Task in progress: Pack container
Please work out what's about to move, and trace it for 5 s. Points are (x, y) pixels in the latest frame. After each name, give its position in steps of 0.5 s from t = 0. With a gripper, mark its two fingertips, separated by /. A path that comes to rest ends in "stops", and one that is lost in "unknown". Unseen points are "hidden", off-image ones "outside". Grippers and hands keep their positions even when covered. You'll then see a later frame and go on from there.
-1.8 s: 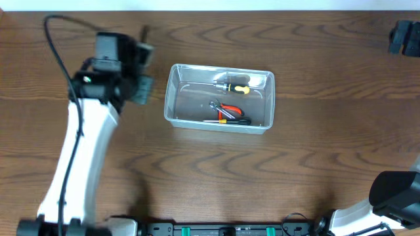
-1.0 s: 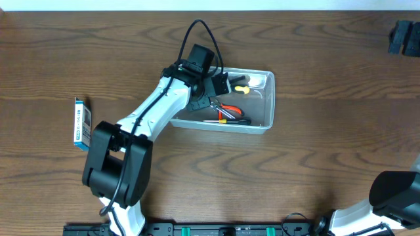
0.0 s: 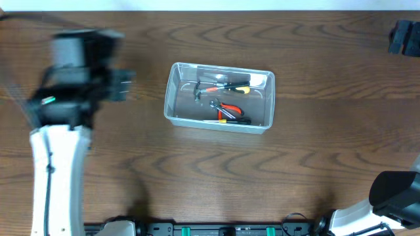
blue and white box: hidden (82, 124) (82, 124) (82, 124) (83, 124) (85, 124) (86, 124) hidden hidden hidden (219, 112)
robot's left gripper: (85, 57)/(126, 70) (43, 114)/(80, 104) (68, 114)/(100, 112) (81, 118)/(109, 120) (84, 118)/(107, 120) (89, 118)/(102, 119) (94, 119)/(98, 119) (95, 120)/(98, 121) (126, 64)/(130, 66) (222, 74)/(223, 78) (229, 110)/(229, 118)
robot's right gripper: (391, 32)/outside (390, 34)/outside (388, 39)/outside (388, 46)/outside (389, 47)/outside (389, 50)/outside stops

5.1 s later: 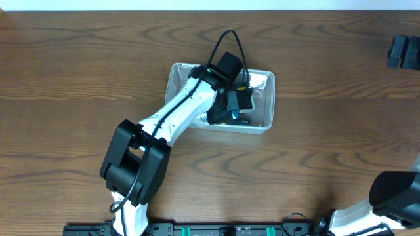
robot's left gripper: (228, 107)/(229, 119) (223, 89)/(227, 107) (193, 56)/(213, 82) (105, 50)/(142, 61) (103, 60)/(139, 69) (104, 60)/(139, 69) (104, 60)/(140, 69) (95, 73)/(136, 83) (100, 117)/(143, 127) stops
robot's right gripper: (390, 52)/outside (390, 52)/outside (370, 49)/(411, 49) (295, 60)/(325, 53) (285, 77)/(292, 75) (289, 78)/(289, 78) (317, 60)/(317, 60) (357, 72)/(357, 72) (332, 135)/(359, 136) (326, 149)/(367, 151) (326, 149)/(368, 152)

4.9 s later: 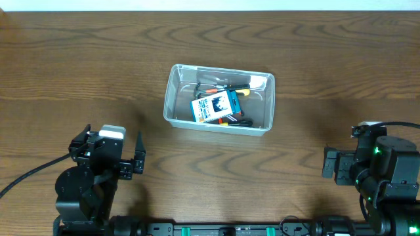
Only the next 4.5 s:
robot's left gripper: (100, 120)/(142, 130) (100, 120)/(142, 130) (100, 120)/(142, 130) (100, 120)/(142, 130) (100, 120)/(142, 130) (110, 148)/(150, 156) (124, 126)/(161, 133) (129, 127)/(164, 136) stops
robot's right gripper: (326, 149)/(367, 151) (320, 149)/(362, 146) (297, 132)/(333, 124) (295, 137)/(330, 128) stops

